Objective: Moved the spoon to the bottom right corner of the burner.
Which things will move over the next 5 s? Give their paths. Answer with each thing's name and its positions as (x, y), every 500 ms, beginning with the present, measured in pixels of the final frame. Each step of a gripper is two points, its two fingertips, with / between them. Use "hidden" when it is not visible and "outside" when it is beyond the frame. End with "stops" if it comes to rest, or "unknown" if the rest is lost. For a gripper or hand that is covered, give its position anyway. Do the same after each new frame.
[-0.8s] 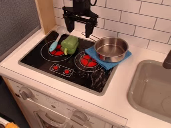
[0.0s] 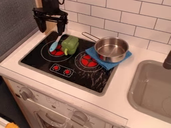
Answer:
spoon with light blue handle: (58, 39) (58, 39) (58, 39) (59, 39) (54, 37) (62, 37) (71, 48) (77, 60) (83, 73) (85, 79) (84, 78)
green bell pepper: (70, 45) (70, 45) (71, 45) (73, 46) stops
black robot gripper: (43, 32)/(60, 35) (41, 38)/(58, 40) (44, 44)/(61, 44) (51, 44)/(61, 46) (49, 41)/(57, 42) (57, 40)/(64, 42) (64, 51)/(71, 54) (69, 64)/(76, 68) (74, 77)/(81, 82) (75, 81)/(85, 87) (73, 71)/(91, 79)

